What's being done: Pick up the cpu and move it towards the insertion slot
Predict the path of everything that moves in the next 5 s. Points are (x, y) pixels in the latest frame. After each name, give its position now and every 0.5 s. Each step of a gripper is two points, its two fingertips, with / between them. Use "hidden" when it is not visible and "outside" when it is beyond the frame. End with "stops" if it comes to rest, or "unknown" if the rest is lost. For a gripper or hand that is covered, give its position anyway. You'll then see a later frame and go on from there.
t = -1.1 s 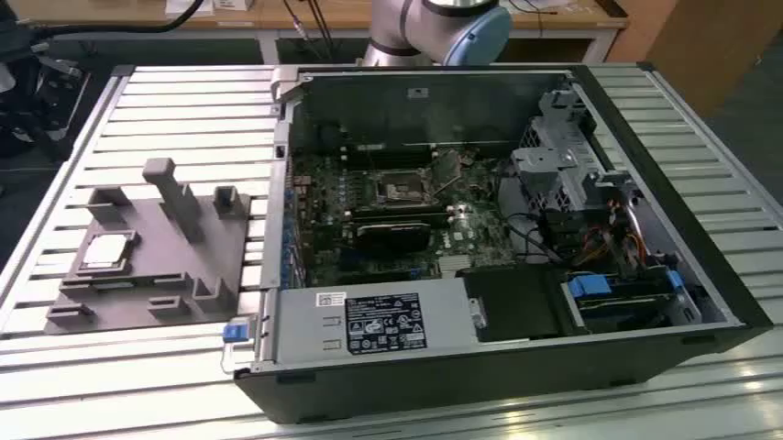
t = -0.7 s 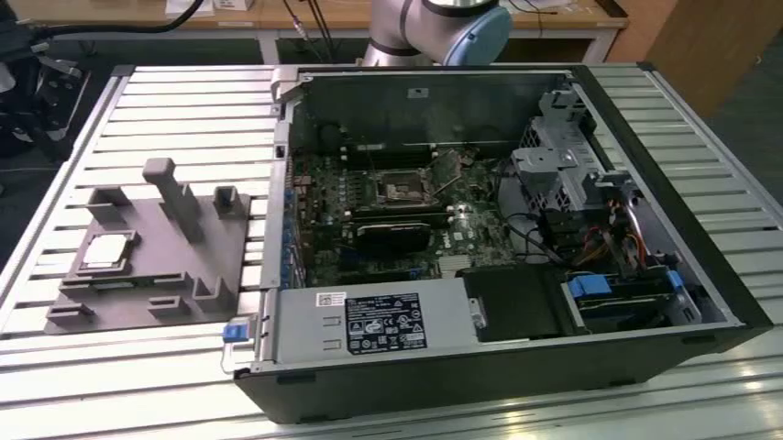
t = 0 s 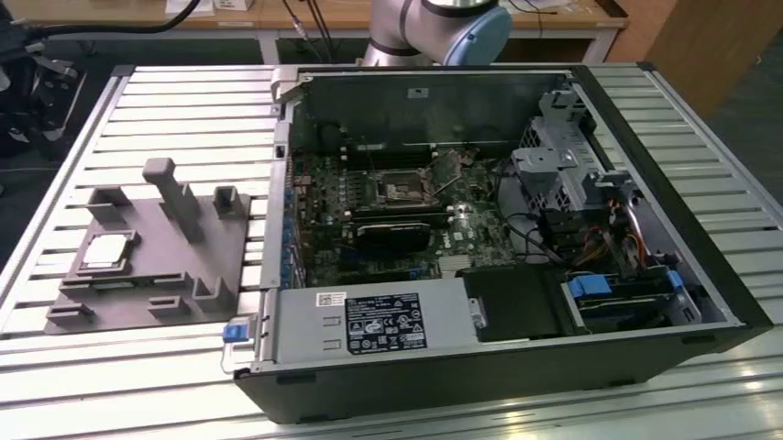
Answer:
gripper: (61, 158)/(61, 158) (54, 158)/(53, 158) (48, 159)/(48, 159) (43, 159)/(42, 160) (39, 160)/(38, 160) (37, 161)/(37, 161) (36, 163)/(35, 163) (36, 166)/(35, 166) (37, 168)/(36, 168) stops

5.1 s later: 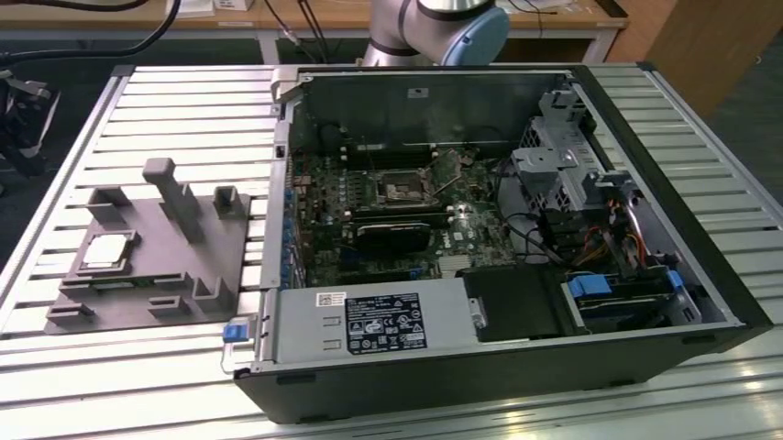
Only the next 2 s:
gripper: (39, 173)/(39, 173) (41, 176)/(40, 177) (50, 179)/(32, 180) (60, 182)/(17, 184) (65, 185)/(13, 188)

